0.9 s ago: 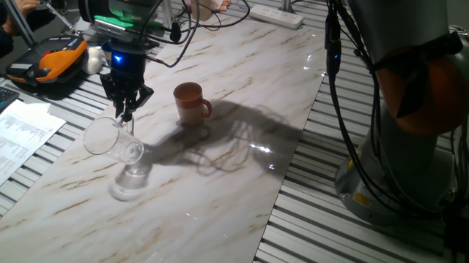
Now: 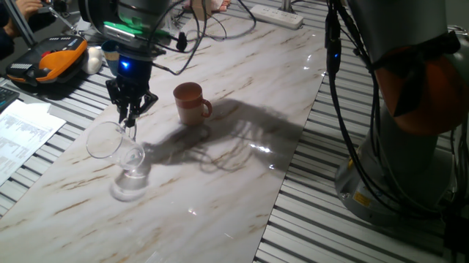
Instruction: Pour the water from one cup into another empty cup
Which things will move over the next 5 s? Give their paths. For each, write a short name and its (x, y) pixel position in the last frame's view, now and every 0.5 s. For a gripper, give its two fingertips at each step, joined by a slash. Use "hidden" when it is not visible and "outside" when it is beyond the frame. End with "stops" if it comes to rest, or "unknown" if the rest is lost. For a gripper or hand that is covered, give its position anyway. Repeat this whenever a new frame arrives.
clear glass mug: (117, 145) (119, 149) (120, 151) (120, 152) (122, 151) (124, 151) stops
gripper: (123, 123)/(129, 126) (126, 127)/(131, 130) (127, 130)/(133, 133) (128, 132)/(134, 135) (126, 130)/(135, 135) (122, 125)/(141, 136) (118, 113)/(145, 126) (113, 100)/(138, 109) (116, 96)/(129, 98) (122, 95)/(123, 95) (125, 93)/(125, 93)

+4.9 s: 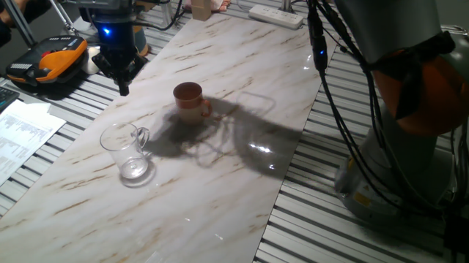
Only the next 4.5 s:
gripper: (125, 93)/(125, 93) (127, 91)/(127, 91) (129, 87)/(129, 87) (130, 86)/(130, 86) (131, 85)/(131, 85) (138, 84)/(138, 84) (143, 83)/(143, 83) (148, 82)/(148, 82) stops

